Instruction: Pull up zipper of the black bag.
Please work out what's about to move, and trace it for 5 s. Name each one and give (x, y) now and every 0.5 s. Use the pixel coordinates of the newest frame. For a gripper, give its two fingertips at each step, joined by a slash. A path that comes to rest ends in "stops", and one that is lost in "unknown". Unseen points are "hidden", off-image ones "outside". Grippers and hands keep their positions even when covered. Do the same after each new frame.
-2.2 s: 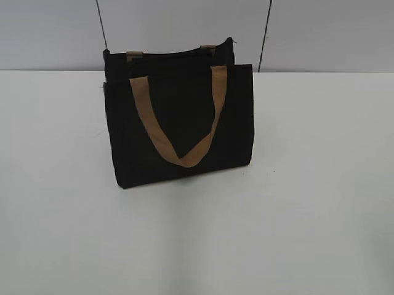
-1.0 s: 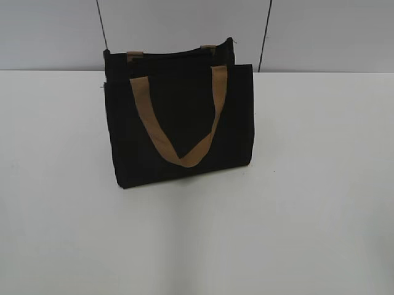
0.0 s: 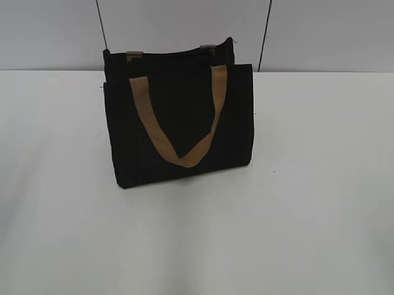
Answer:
robot's left gripper: outside (7, 90)/(39, 99) (72, 125)/(94, 135) (95, 123)/(114, 134) (117, 124)/(131, 133) (122, 130)/(123, 130) (105, 105)/(105, 105) (75, 55)/(76, 55) (67, 40)/(68, 41) (68, 20)/(69, 20) (67, 15)/(68, 16)

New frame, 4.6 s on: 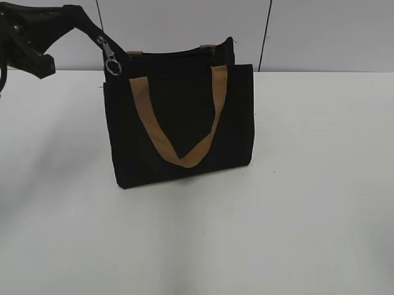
robot's right gripper: outside outside outside (371, 104)/outside (215, 79)/(237, 56) (136, 64)/(161, 50) (109, 76)/(133, 60) (101, 78)/(122, 65) (106, 74)/(117, 68) (112, 67)/(112, 67) (124, 45)/(124, 45)

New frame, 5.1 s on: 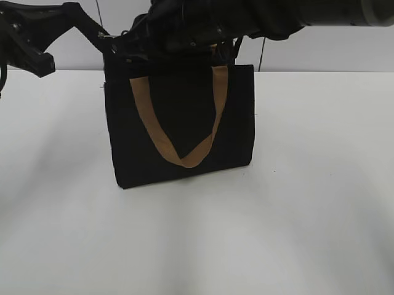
robot's left gripper: (67, 15)/(68, 16) (60, 6)/(61, 7) (55, 1)/(56, 2) (51, 4)/(52, 4) (50, 5)/(51, 6) (50, 6)/(51, 7) (33, 22)/(51, 31) outside/(28, 69) outside/(5, 102) outside outside
robot's right gripper: (126, 47)/(126, 47) (143, 50)/(143, 50) (166, 61)/(166, 61) (191, 54)/(191, 54) (225, 48)/(225, 48) (237, 50)/(237, 50) (226, 49)/(249, 46) (238, 45)/(262, 34) (305, 62)/(338, 55) (392, 83)/outside outside

